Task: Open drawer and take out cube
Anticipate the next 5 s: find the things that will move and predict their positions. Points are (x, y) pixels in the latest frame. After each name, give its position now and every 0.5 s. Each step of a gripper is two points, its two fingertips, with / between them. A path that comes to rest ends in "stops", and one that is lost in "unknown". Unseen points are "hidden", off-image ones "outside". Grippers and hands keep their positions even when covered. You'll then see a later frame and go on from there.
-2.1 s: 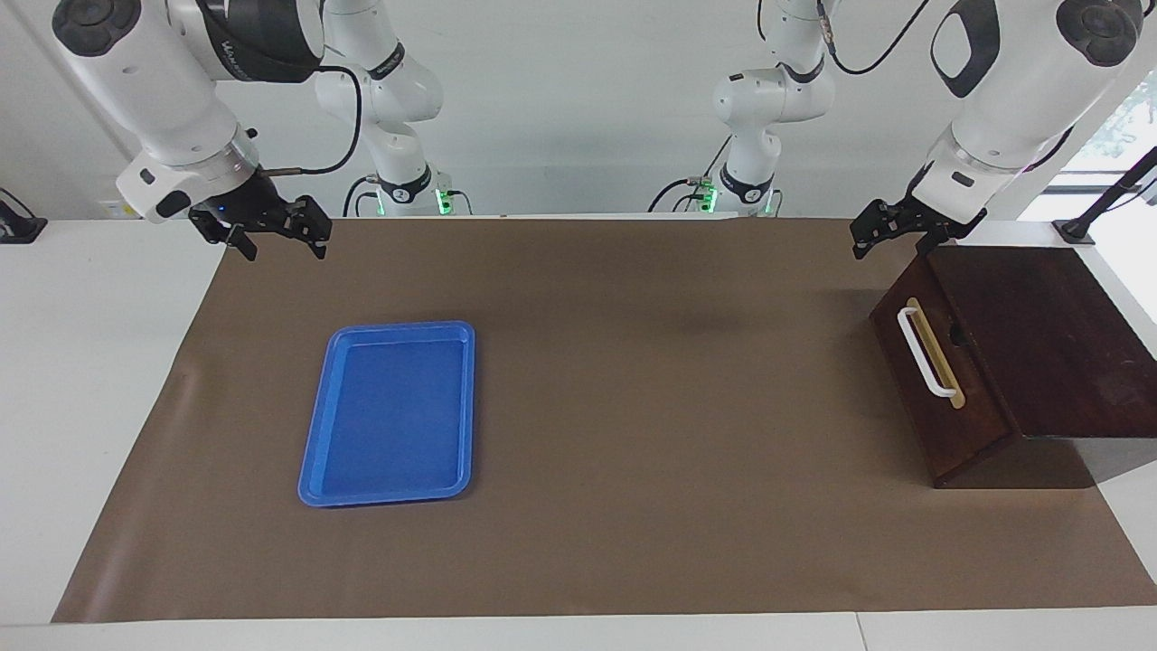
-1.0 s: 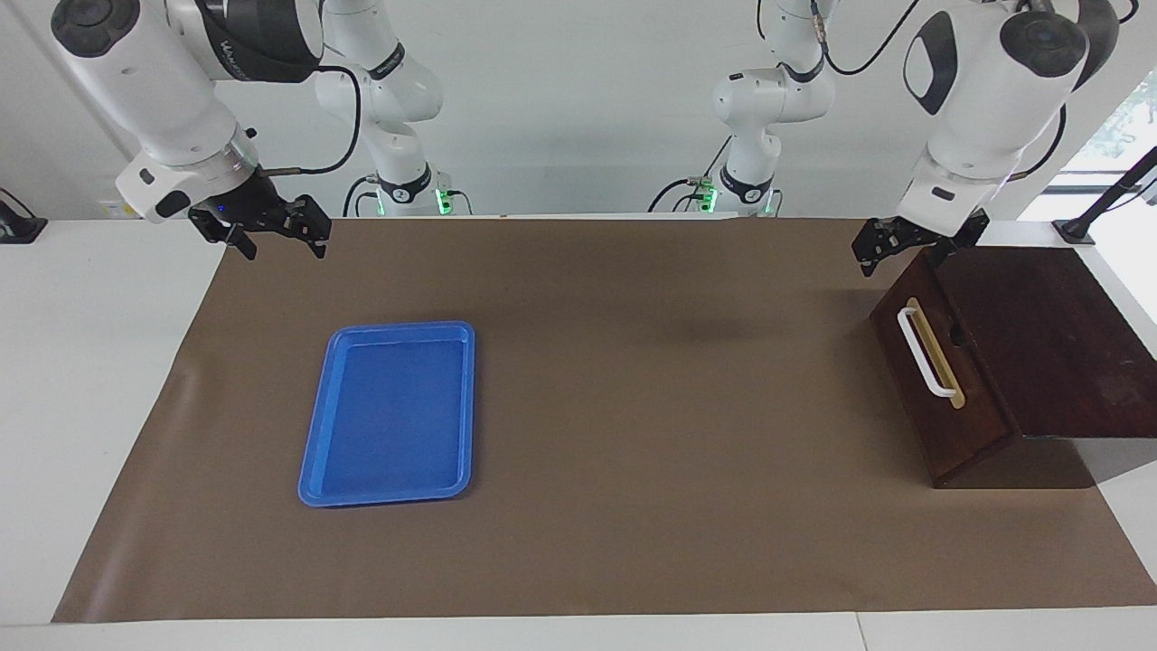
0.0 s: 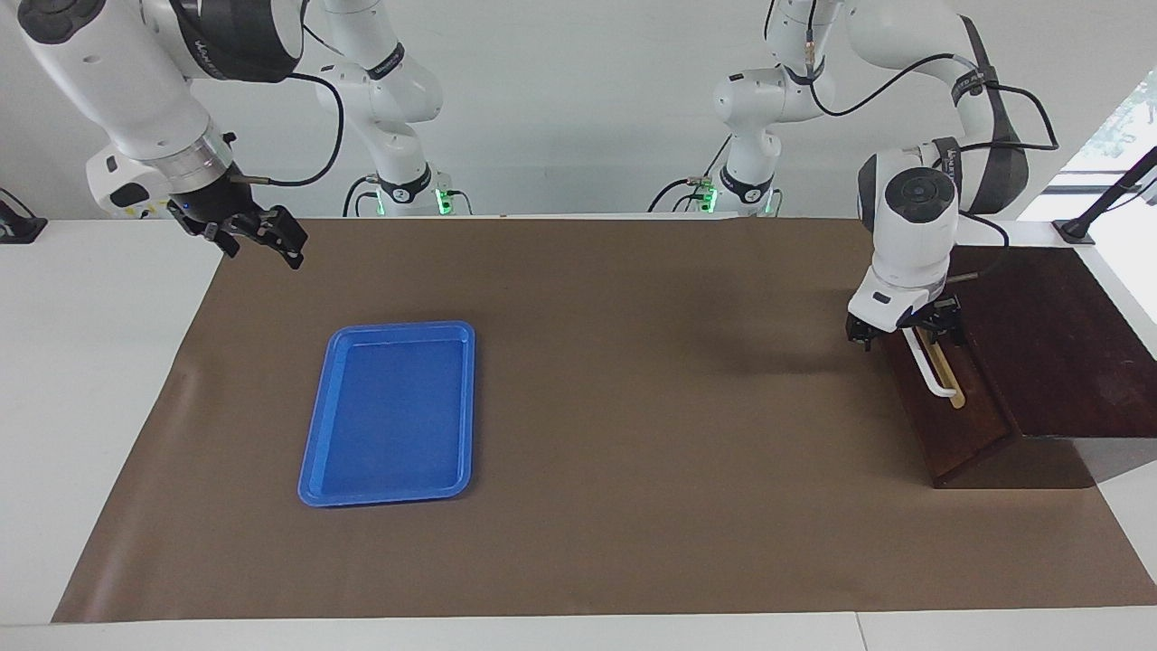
wooden drawer with white handle: (1014, 360) (1013, 360) (972, 360) (957, 360) (945, 360) stops
yellow cube: hidden hidden (924, 322) (916, 322) (902, 322) stops
robot's left gripper: (871, 349)/(931, 342) (864, 369)/(922, 360) (823, 375)/(879, 366) (807, 377)/(861, 366) (795, 377)/(849, 366) (790, 377)/(844, 366) (792, 363)/(847, 349) (865, 344)/(907, 314) (940, 343)/(933, 295) (935, 339)/(914, 294) (920, 338)/(898, 295)
robot's right gripper: (242, 254)/(300, 268) (319, 285)/(356, 314) (401, 292)/(420, 335) (447, 291)/(447, 342) (484, 329)/(486, 379) (501, 344)/(506, 392) stops

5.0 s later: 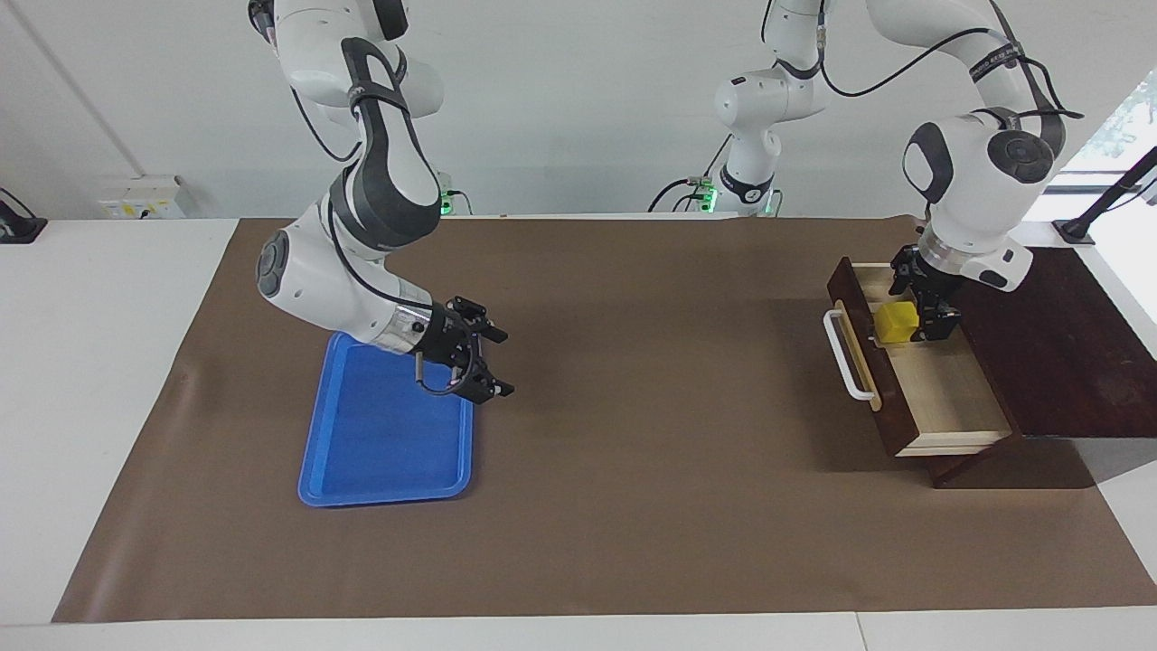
yellow cube: (897, 322) (894, 322) (897, 318) (846, 291) (732, 293) (681, 340) stops
robot's left gripper: (919, 338)/(898, 296) (916, 345)/(893, 308) (923, 338)/(906, 313) (867, 310)/(849, 283) (741, 308)/(726, 282) (704, 359)/(687, 333) stops
robot's right gripper: (505, 342)/(510, 390) (505, 342)/(510, 390) (502, 343)/(508, 391) (502, 345)/(508, 393) (502, 346)/(508, 393) (502, 346)/(508, 393) (532, 337)/(544, 382) (567, 331)/(584, 374) (595, 330)/(614, 371) (632, 313)/(651, 356) (633, 315)/(652, 358)

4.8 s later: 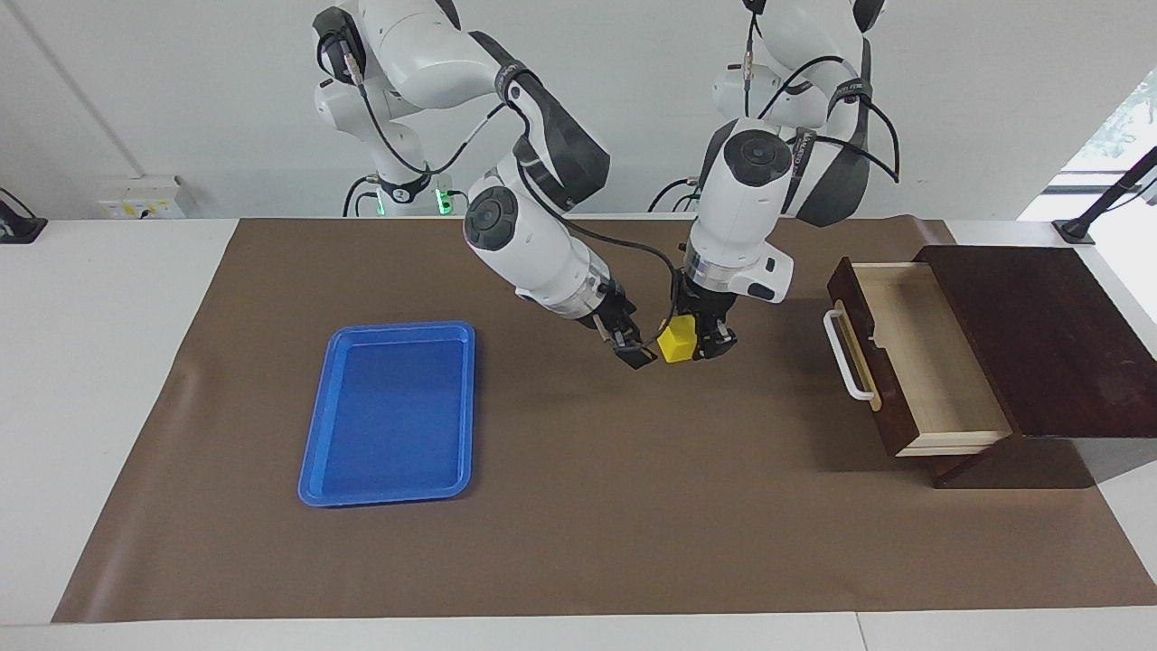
robot's left gripper: (699, 357)/(683, 332) (699, 357)/(683, 332) (699, 357)/(683, 332) (698, 357)/(682, 332) (686, 355)/(672, 329) (686, 355)/(672, 330) (687, 356)/(672, 330) (691, 360)/(677, 335) (691, 360)/(676, 335) (699, 365)/(674, 323) (766, 376)/(739, 330)
robot's right gripper: (632, 315)/(652, 358) (639, 314)/(658, 356) (652, 320)/(672, 361) (653, 322)/(673, 362) (654, 322)/(674, 362) (650, 329)/(669, 370) (650, 331)/(669, 371) (655, 338)/(667, 364) stops

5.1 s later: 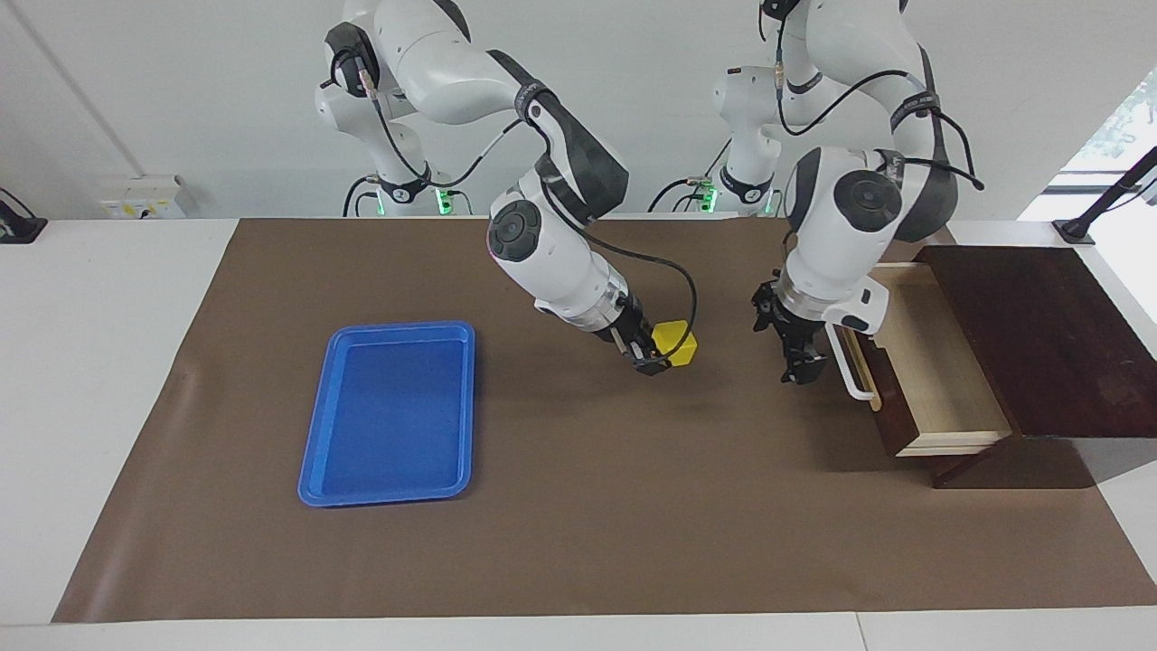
wooden drawer with white handle: (938, 360) (938, 360) (964, 360) (1010, 360) stops
yellow cube: (674, 344) (666, 350) (645, 362) (484, 388) (421, 397) (398, 396) stops
robot's left gripper: (786, 378)/(759, 332) (850, 380)/(827, 333) (916, 379)/(893, 332) (957, 374)/(934, 327) (928, 344)/(926, 297) (878, 284)/(914, 253) (854, 270)/(902, 253) (850, 266)/(905, 259) (855, 269)/(911, 264) (854, 270)/(911, 265) (846, 265)/(904, 261)
robot's right gripper: (654, 341)/(666, 367) (646, 347)/(656, 374) (616, 362)/(627, 388) (466, 388)/(480, 413) (375, 411)/(391, 431) (387, 398)/(393, 420) (384, 389)/(385, 414) (397, 386)/(397, 411) (391, 390)/(388, 416) (386, 384)/(380, 420) (368, 365)/(359, 412)

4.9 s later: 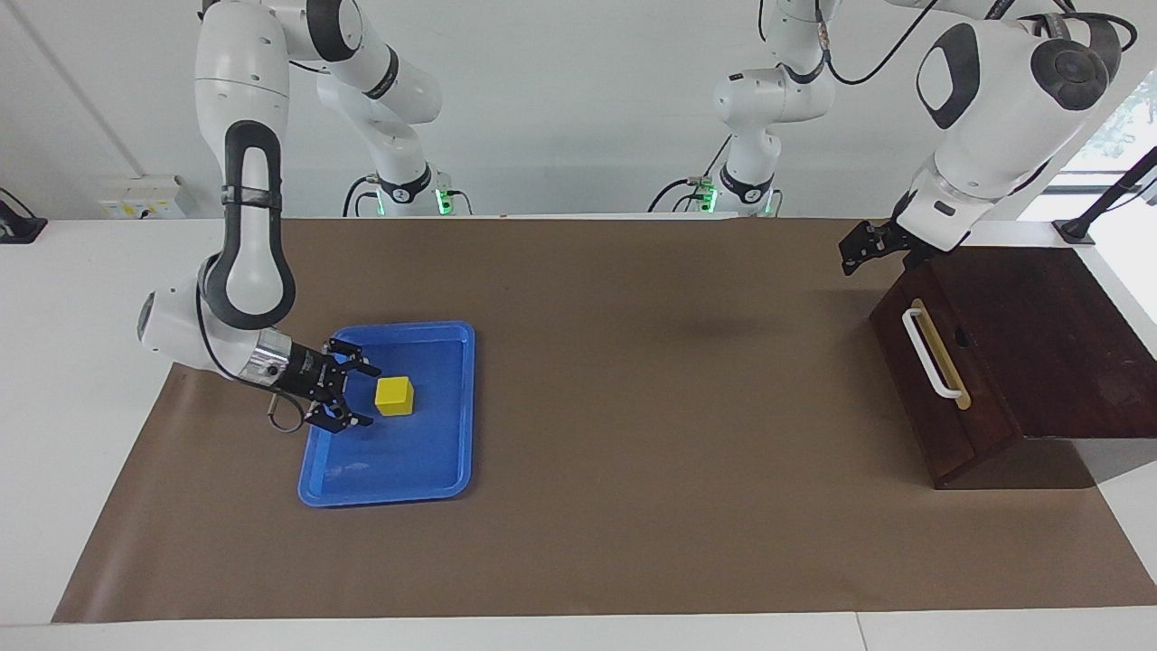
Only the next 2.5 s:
robot's right gripper: (372, 368)/(363, 415) (341, 325)/(345, 368) (296, 286)/(330, 314) (274, 261)/(333, 269) (260, 264)/(323, 267) (261, 261)/(324, 263)

